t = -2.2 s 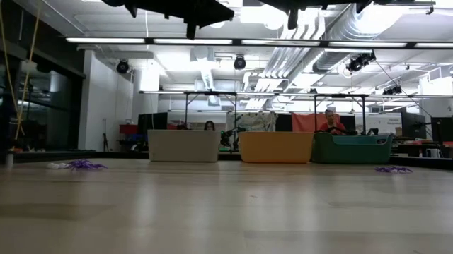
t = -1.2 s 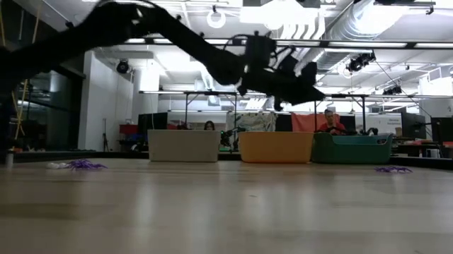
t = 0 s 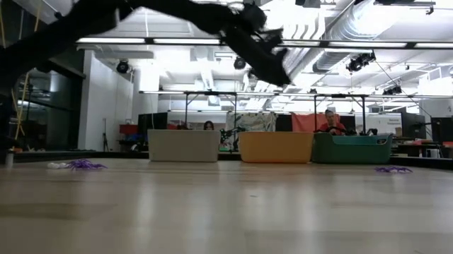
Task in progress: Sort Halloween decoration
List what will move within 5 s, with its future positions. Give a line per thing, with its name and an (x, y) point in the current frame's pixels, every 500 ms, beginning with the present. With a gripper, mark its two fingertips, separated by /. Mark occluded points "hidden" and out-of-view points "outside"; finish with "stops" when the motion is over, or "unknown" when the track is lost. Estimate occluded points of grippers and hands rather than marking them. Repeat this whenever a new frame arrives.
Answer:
robot's left gripper: (282, 85)/(289, 83) (249, 84)/(249, 84) (214, 33)/(214, 33) outside outside (170, 45)/(171, 41) (84, 130)/(93, 128) (66, 158)/(75, 161) (75, 164)/(84, 167) (60, 168)/(70, 171) (60, 172)/(66, 174)
robot's right gripper: outside outside outside outside outside outside (261, 7)/(261, 7) (262, 12)/(262, 12) (263, 13)/(263, 13) stops

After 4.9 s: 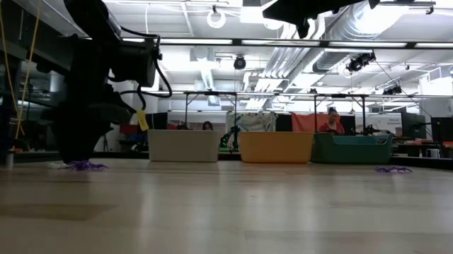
small white skull: (63, 166) (65, 165) (75, 161) (125, 121) (204, 21) hidden hidden hidden (241, 37) (299, 84) (331, 102)
robot's left gripper: (58, 172)/(67, 174) (66, 172)/(67, 172) (75, 163)/(76, 164) (129, 136)/(129, 136) (206, 0)/outside outside outside (215, 2)/(215, 1) (237, 42)/(238, 41) (301, 86)/(302, 85) (333, 106)/(333, 106)
robot's right gripper: (263, 16)/(263, 16) (263, 16)/(263, 16) (263, 16)/(263, 16) (263, 16)/(263, 16) (261, 4)/(261, 4) outside outside outside outside outside outside

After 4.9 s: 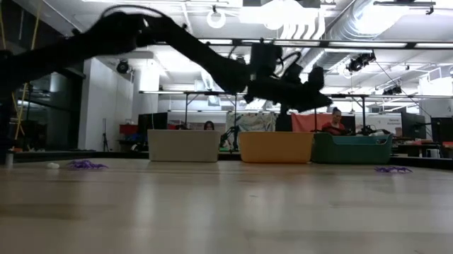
robot's left gripper: (330, 102)/(331, 101) (323, 117)/(327, 116) (294, 101)/(302, 97) (238, 80)/(238, 79) (189, 51)/(189, 51) outside outside (83, 98)/(66, 93) (70, 139)/(49, 138) (61, 156)/(38, 158) (59, 164)/(36, 167)
robot's right gripper: outside outside outside outside outside (263, 14)/(263, 14) (264, 15)/(264, 15) (263, 17)/(263, 17) (264, 21)/(264, 21) (268, 30)/(268, 30) (269, 33)/(269, 33)

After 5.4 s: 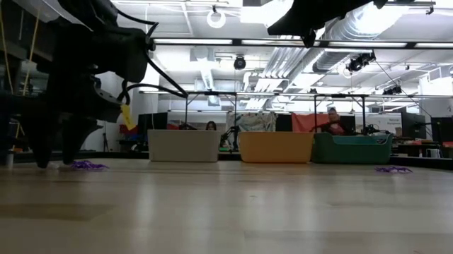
small white skull: (53, 166) (53, 166) (52, 166) (51, 167) (93, 130) (162, 69) (219, 3) (226, 2) (234, 20) (273, 92) (316, 103)
robot's left gripper: (65, 163)/(43, 166) (59, 171)/(35, 175) (47, 173)/(46, 173) (43, 173)/(43, 173) (56, 162)/(55, 162) (161, 74)/(161, 74) (220, 1)/(220, 0) outside (231, 13)/(231, 12) (279, 97)/(279, 97) (334, 101)/(334, 101)
robot's right gripper: (269, 33)/(269, 33) (271, 38)/(271, 38) (272, 39)/(272, 39) (272, 39)/(272, 39) (272, 39)/(272, 39) (272, 39)/(272, 39) (261, 8)/(261, 8) (261, 7)/(261, 7) (261, 10)/(261, 10) outside outside

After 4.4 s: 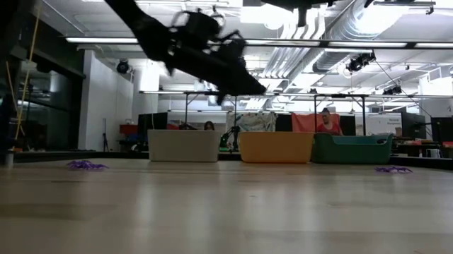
small white skull: (265, 90) (308, 101) (333, 107) hidden hidden hidden hidden hidden hidden hidden hidden
purple toy spider: (386, 169) (386, 169) (386, 169) (386, 169) (386, 169) (386, 169) (386, 169) (386, 169) (386, 169) (386, 169) (362, 156)
robot's left gripper: (265, 91)/(265, 91) (328, 103)/(328, 102) (330, 114)/(330, 114) (320, 111)/(328, 108) (276, 67)/(280, 62) (249, 32)/(250, 24) (194, 3)/outside (192, 15)/(192, 5) (191, 25)/(191, 16) (190, 28)/(190, 19) (190, 29)/(190, 20)
robot's right gripper: outside outside outside outside outside outside (262, 2)/(262, 2) (273, 48)/(274, 50) (355, 134)/(363, 135) (376, 166)/(381, 163) (387, 172)/(388, 171)

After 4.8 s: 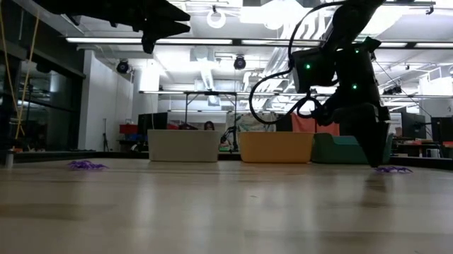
purple toy spider: (386, 169) (326, 137) (277, 114) (245, 108) (213, 101) (194, 97) hidden hidden hidden hidden hidden
robot's left gripper: (190, 29)/(190, 20) (190, 29)/(190, 20) (191, 22)/(192, 13) (192, 17)/(192, 7) (192, 16)/(192, 6) outside outside outside outside outside (192, 1)/outside
robot's right gripper: (375, 166)/(378, 165) (383, 169)/(383, 169) (241, 68)/(241, 68) (217, 10)/(217, 10) (209, 53)/(209, 53) (195, 112)/(195, 112) (196, 119)/(199, 120) (207, 93)/(214, 99) (253, 59)/(257, 69) (271, 1)/(269, 13) (270, 2)/(269, 13)

